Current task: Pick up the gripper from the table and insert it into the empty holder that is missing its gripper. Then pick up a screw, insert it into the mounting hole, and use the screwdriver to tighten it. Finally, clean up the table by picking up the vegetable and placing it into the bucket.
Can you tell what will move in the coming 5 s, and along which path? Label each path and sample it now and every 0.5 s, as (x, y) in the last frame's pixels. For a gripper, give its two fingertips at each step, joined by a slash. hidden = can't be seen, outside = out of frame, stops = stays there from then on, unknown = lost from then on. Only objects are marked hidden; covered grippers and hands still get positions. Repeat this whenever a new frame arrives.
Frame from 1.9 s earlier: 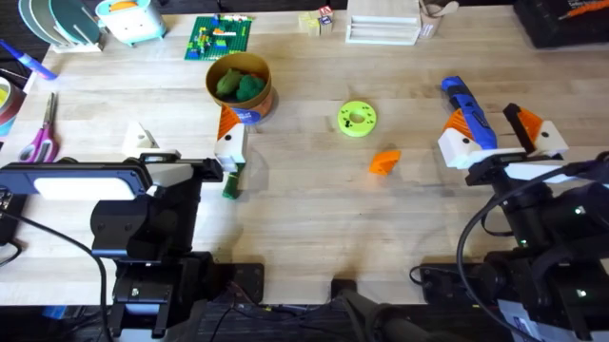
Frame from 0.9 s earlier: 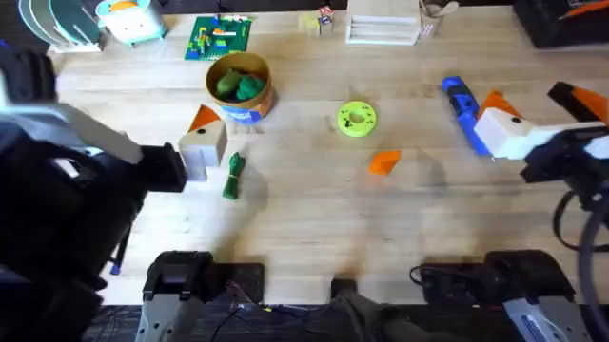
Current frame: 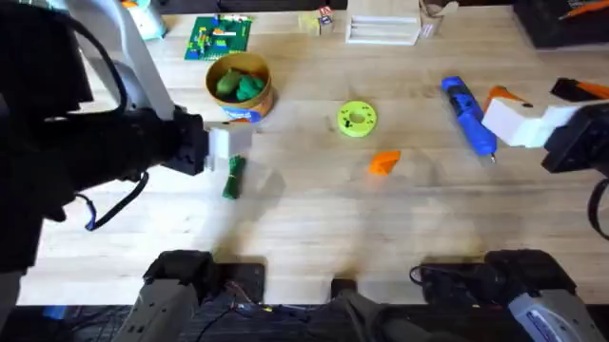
orange gripper finger: (384, 162) (384, 162) (384, 162) (384, 162) (384, 162) (384, 162) (384, 162) (384, 162) (384, 162) (384, 160) (372, 156)
left gripper: (150, 93)/(247, 120) (173, 21)/(276, 42) (194, 5)/(302, 40) (246, 56)/(341, 121) (253, 94)/(336, 152) (259, 125)/(332, 178) stops
right gripper: (495, 86)/(556, 85) (495, 86)/(556, 85) (495, 86)/(556, 85) (495, 86)/(556, 85) (495, 86)/(556, 85) (488, 91)/(548, 88) (456, 117)/(507, 104) (424, 142)/(466, 121) (399, 158)/(429, 136) (387, 163)/(397, 148) (368, 162)/(366, 151)

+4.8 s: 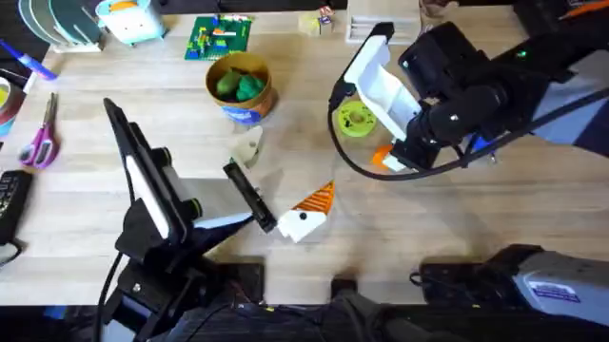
orange gripper finger: (384, 160) (353, 151) (322, 142) (304, 143) (295, 150) (286, 158) (282, 153) (273, 150) (268, 146) (265, 144) (262, 143)
left gripper: (262, 125)/(334, 180) (262, 126)/(335, 181) (263, 126)/(336, 182) (264, 128)/(335, 182) (265, 131)/(335, 182) (266, 134)/(334, 181) (267, 134)/(335, 181) (262, 132)/(330, 173) (257, 130)/(326, 166) (253, 129)/(324, 163) (250, 128)/(321, 160)
right gripper: (380, 165)/(378, 155) (352, 158)/(348, 145) (323, 151)/(319, 136) (308, 152)/(303, 136) (301, 158)/(296, 142) (294, 164)/(289, 148) (287, 158)/(284, 144) (273, 155)/(268, 142) (266, 149)/(263, 135) (258, 146)/(254, 133) (252, 146)/(248, 133)

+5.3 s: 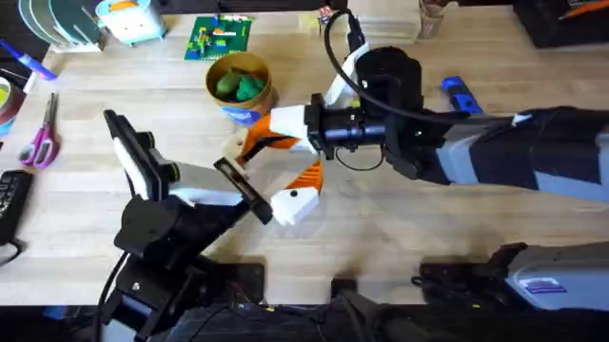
orange gripper finger: (262, 143) (268, 146) (275, 150) (284, 155) stops
left gripper: (249, 127)/(321, 159) (259, 130)/(328, 169) (301, 139)/(334, 181) (310, 148)/(341, 195) stops
right gripper: (250, 145)/(246, 132) (262, 149)/(255, 131) (270, 144)/(264, 128) (300, 120)/(283, 95) (361, 96)/(328, 87) (367, 110)/(338, 127) (359, 117)/(340, 128) (354, 121)/(344, 127) (340, 126)/(336, 129) (313, 135)/(309, 138) (286, 144)/(282, 147)

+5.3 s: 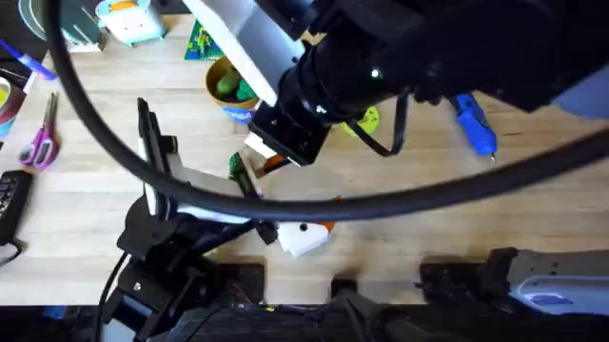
orange gripper finger: (284, 155) (284, 155) hidden hidden hidden (300, 176) stops
left gripper: (310, 148)/(341, 195) (310, 149)/(341, 196) (310, 149)/(341, 196) (313, 153)/(338, 191) (319, 162)/(331, 181) (324, 169)/(325, 172) stops
right gripper: (269, 149)/(265, 152) (267, 150)/(264, 153) (267, 151)/(263, 154) (287, 138)/(272, 156) (338, 105)/(295, 160) (392, 76)/(330, 155) (460, 66)/(413, 113) (505, 66)/(469, 85) (483, 83)/(448, 100) (477, 88)/(443, 105) (474, 91)/(439, 107)

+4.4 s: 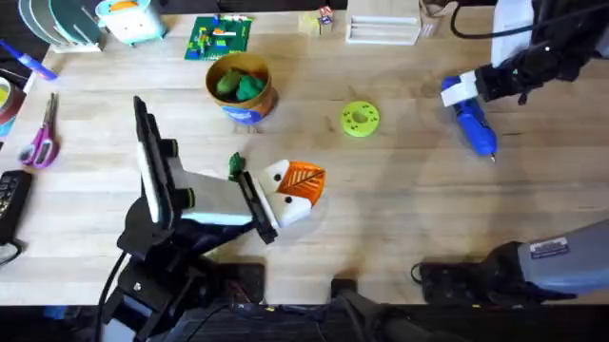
blue electric screwdriver: (470, 117) (470, 117) (471, 116) (470, 114) (468, 101) (466, 82) (463, 63) (351, 63) (295, 67) (281, 74) (278, 78)
right gripper: (478, 87)/(443, 105) (474, 90)/(440, 107) (471, 92)/(444, 105) (470, 92)/(449, 99) (476, 70)/(456, 77) (485, 35)/(466, 43) (495, 0)/(477, 10) (371, 4)/(344, 22) (303, 20)/(273, 46) (284, 36)/(255, 67) (279, 47)/(251, 80)

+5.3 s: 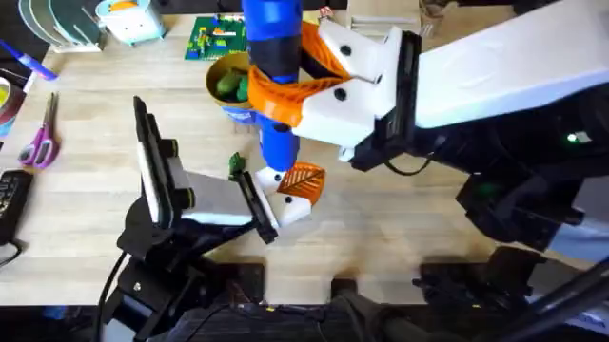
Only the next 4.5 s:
orange gripper finger: (300, 176) (300, 176) (300, 176) (300, 176) (300, 176) (300, 176) (300, 176) (300, 176) (288, 158) (243, 146)
small black screw: (277, 178) (277, 178) (277, 178) hidden (277, 178) (277, 178) (277, 178) (277, 178) (267, 158) (221, 145)
blue electric screwdriver: (276, 81) (262, 92) (261, 95) (261, 98) (292, 53) (342, 62) (397, 84) (417, 87) (415, 82) (415, 82)
left gripper: (324, 169)/(325, 172) (324, 169)/(325, 172) (324, 169)/(325, 172) (324, 169)/(325, 172) (324, 169)/(325, 172) (324, 169)/(325, 172) (324, 169)/(325, 172) (324, 169)/(325, 172) (313, 152)/(338, 192) (268, 133)/(312, 163)
right gripper: (276, 50)/(249, 85) (259, 65)/(236, 98) (257, 68)/(236, 105) (256, 70)/(236, 106) (301, 13)/(272, 41) (343, 29)/(321, 53) (384, 63)/(373, 84) (398, 52)/(388, 98) (404, 52)/(377, 92) (382, 61)/(346, 102)

